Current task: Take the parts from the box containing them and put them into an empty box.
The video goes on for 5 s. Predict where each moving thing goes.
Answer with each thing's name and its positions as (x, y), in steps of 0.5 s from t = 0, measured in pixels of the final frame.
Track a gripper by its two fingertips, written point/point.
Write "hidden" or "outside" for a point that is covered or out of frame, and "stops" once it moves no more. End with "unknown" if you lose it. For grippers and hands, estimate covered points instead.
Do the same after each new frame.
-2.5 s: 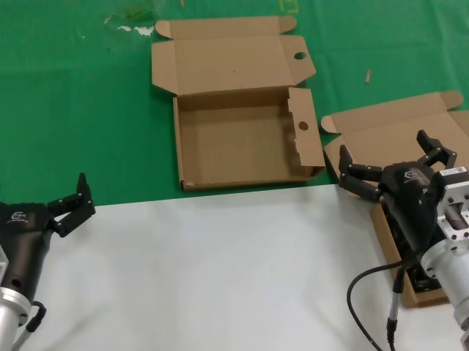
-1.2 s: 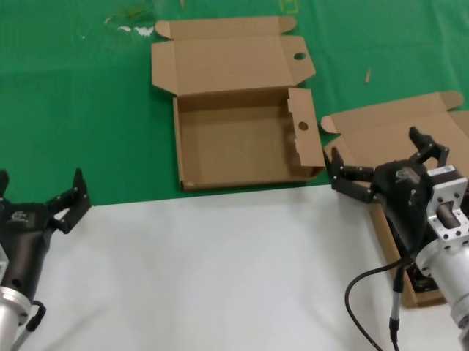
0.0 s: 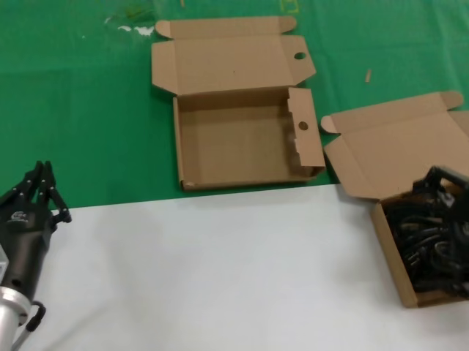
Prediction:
bundled black power cord: (462, 256) (462, 256) (462, 256) (461, 255) (461, 251) (463, 243) (444, 209) (350, 148) (251, 129) (232, 132) (234, 159)
robot's right gripper: (429, 284)/(407, 199) outside/(434, 217) outside/(439, 220) (462, 265)/(441, 235) (450, 262)/(442, 248) (458, 251)/(454, 246) (452, 214)/(449, 209) (325, 149)/(323, 144) (222, 127)/(220, 122) (204, 130)/(203, 125) (210, 131)/(206, 115)

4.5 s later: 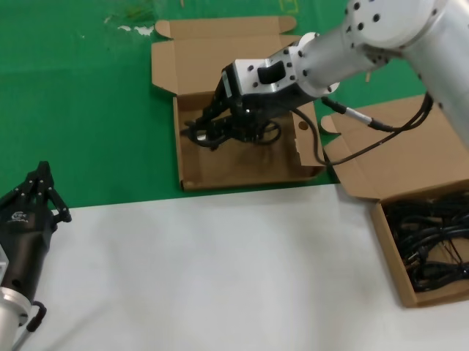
bundled black power cord: (232, 132) (234, 159) stops
robot's left gripper: (39, 163)/(44, 163) (39, 163)/(44, 163) (39, 163)/(44, 163) (39, 163)/(45, 163) (31, 164)/(52, 164) (17, 167)/(64, 166) (2, 172)/(75, 171) outside/(79, 174) stops
robot's right gripper: (204, 130)/(203, 125) (210, 131)/(206, 115) (218, 136)/(217, 97) (219, 149)/(220, 79) (203, 146)/(224, 67) (209, 134)/(252, 64) (242, 127)/(302, 75) (296, 134)/(366, 104) (343, 151)/(418, 137) stops

